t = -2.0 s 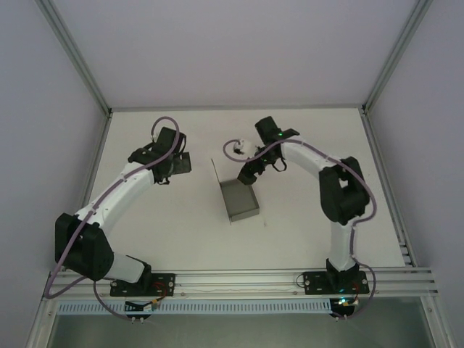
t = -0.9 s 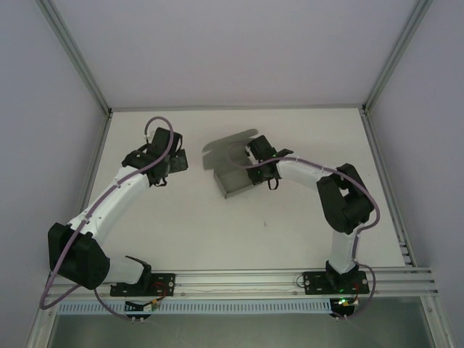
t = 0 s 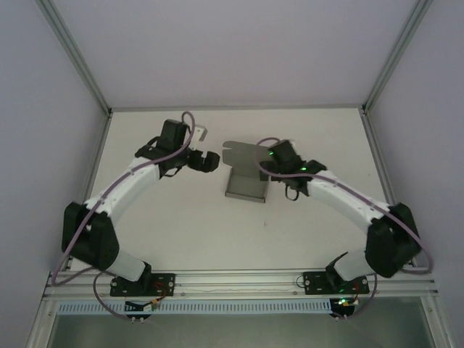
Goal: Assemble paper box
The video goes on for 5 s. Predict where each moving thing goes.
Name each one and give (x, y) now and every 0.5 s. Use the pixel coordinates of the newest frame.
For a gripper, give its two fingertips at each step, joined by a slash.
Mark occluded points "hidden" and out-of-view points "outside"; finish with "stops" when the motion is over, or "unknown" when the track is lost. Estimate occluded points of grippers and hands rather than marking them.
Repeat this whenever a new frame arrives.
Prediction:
gray cardboard box: (248, 173) (248, 173) (249, 174) (253, 174) (254, 169) (253, 159) (252, 151) (253, 153) (252, 153) (250, 159) (248, 165)
robot's left gripper: (194, 149)/(216, 158) (219, 141)/(231, 158) (227, 146)/(232, 159) (232, 156)/(232, 157) (236, 148)/(236, 148) (236, 132)/(236, 133) (236, 134)/(236, 134) (237, 136)/(237, 136) (238, 143)/(238, 143) (228, 153)/(240, 153) (203, 147)/(228, 145)
robot's right gripper: (267, 166)/(294, 165) (266, 158)/(284, 143) (274, 160)/(282, 152) (277, 159)/(279, 158) (280, 157)/(280, 157) (279, 138)/(279, 138) (274, 138)/(274, 138) (272, 140)/(272, 140) (273, 148)/(273, 148) (273, 155)/(273, 155) (269, 160)/(269, 160)

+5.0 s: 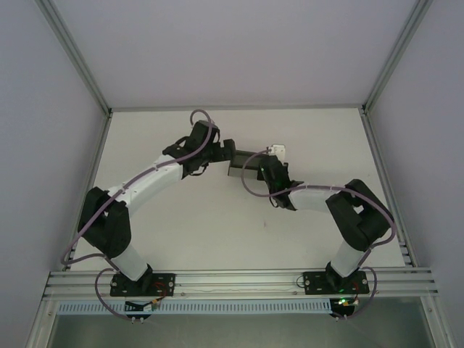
gray cardboard box: (248, 165) (244, 172) (243, 175) (243, 177) (243, 178) (243, 178) (243, 178) (243, 175) (243, 174) (249, 172) (259, 170)
robot's left gripper: (204, 147)/(229, 145) (210, 156)/(230, 151) (220, 166)/(232, 161) (224, 165)/(233, 162) (225, 167)/(233, 165) (227, 168)/(233, 166) (227, 167)/(231, 166) (226, 167)/(227, 166) (224, 167)/(226, 166) (216, 169)/(230, 165) (240, 148)/(254, 172)
robot's right gripper: (269, 159)/(270, 159) (264, 165)/(264, 165) (262, 178)/(266, 177) (261, 190)/(277, 185) (264, 186)/(289, 184) (262, 171)/(283, 178) (259, 176)/(266, 179) (261, 170)/(274, 177) (256, 166)/(266, 175) (255, 164)/(259, 169) (272, 158)/(276, 166)

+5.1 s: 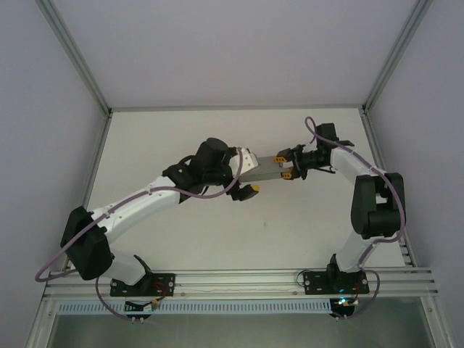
gray cardboard box: (261, 170) (262, 173) (262, 173) (255, 180) (251, 185) (251, 186) (250, 186) (249, 187) (248, 186) (246, 185) (243, 187)
robot's left gripper: (246, 156)/(256, 183) (246, 162)/(249, 189) (245, 161)/(247, 175) (244, 172)/(244, 184) (236, 183)/(237, 193) (238, 183)/(239, 193) (238, 183)/(239, 193) (238, 183)/(238, 193) (236, 183)/(238, 193) (236, 182)/(238, 192) (233, 180)/(236, 194)
robot's right gripper: (273, 161)/(277, 170) (272, 166)/(275, 176) (273, 163)/(276, 176) (282, 149)/(294, 170) (287, 160)/(306, 153) (271, 173)/(282, 162) (272, 177)/(279, 168) (273, 172)/(273, 172) (269, 170)/(269, 170) stops

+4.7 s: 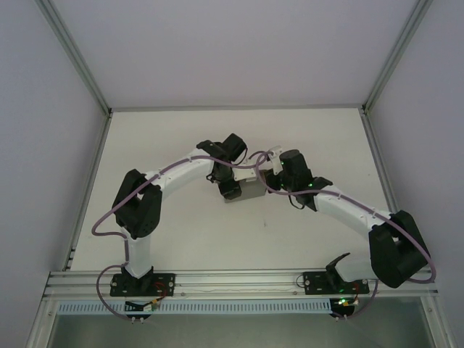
gray cardboard box: (246, 185) (241, 188) (235, 191) (234, 190) (233, 189) (231, 190) (232, 187) stops
robot's left gripper: (234, 181)/(237, 193) (231, 179)/(237, 197) (228, 171)/(240, 191) (227, 177)/(238, 193) (229, 178)/(238, 192) (229, 173)/(241, 189) (210, 165)/(228, 180) (197, 172)/(208, 178) (200, 174)/(209, 179) (205, 175)/(207, 176) (207, 177)/(208, 178)
robot's right gripper: (267, 171)/(267, 171) (264, 170)/(264, 170) (255, 174)/(255, 174) (254, 176)/(254, 176) (255, 177)/(255, 177) (253, 174)/(253, 174) (254, 173)/(254, 173) (252, 171)/(252, 171) (251, 171)/(251, 171) (251, 170)/(251, 170) (250, 174)/(250, 174)

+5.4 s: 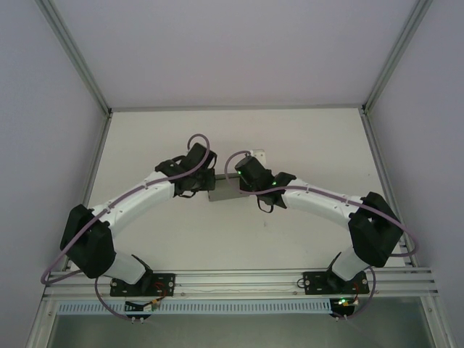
robot's left gripper: (207, 178)/(209, 178) (208, 175)/(208, 175) (208, 176)/(208, 176) (209, 179)/(210, 179) (209, 180)/(209, 180) (209, 180)/(210, 180) (209, 180)/(211, 180) (204, 184)/(219, 188) (197, 178)/(213, 177) (204, 183)/(212, 182) (207, 183)/(211, 182)
robot's right gripper: (250, 174)/(250, 174) (250, 174)/(250, 174) (250, 175)/(250, 175) (251, 180)/(251, 180) (247, 182)/(252, 181) (245, 169)/(258, 167) (250, 170)/(260, 170) (249, 171)/(258, 172) stops

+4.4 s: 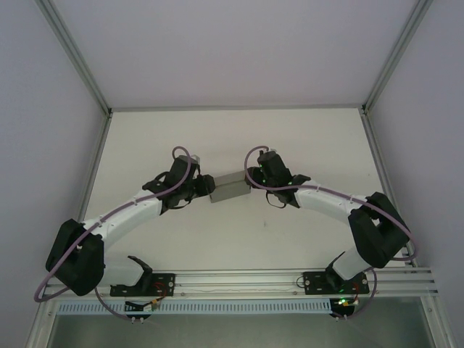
gray cardboard box: (229, 186) (230, 183) (229, 181) (228, 183) (227, 184) (227, 183) (227, 182) (230, 180) (236, 178) stops
robot's left gripper: (203, 182)/(212, 181) (207, 183)/(211, 182) (210, 177)/(212, 177) (205, 179)/(215, 178) (187, 157)/(213, 156) (156, 162)/(183, 155) (154, 171)/(180, 164) (152, 173)/(178, 165) (150, 176)/(176, 168) (150, 173)/(177, 165) (138, 172)/(165, 166)
robot's right gripper: (249, 172)/(257, 173) (249, 172)/(255, 172) (251, 171)/(253, 171) (250, 170)/(257, 169) (237, 166)/(258, 160) (225, 187)/(229, 163) (226, 192)/(226, 171) (227, 182)/(227, 172) (239, 179)/(239, 160) (244, 187)/(248, 161) (293, 156)/(319, 149)

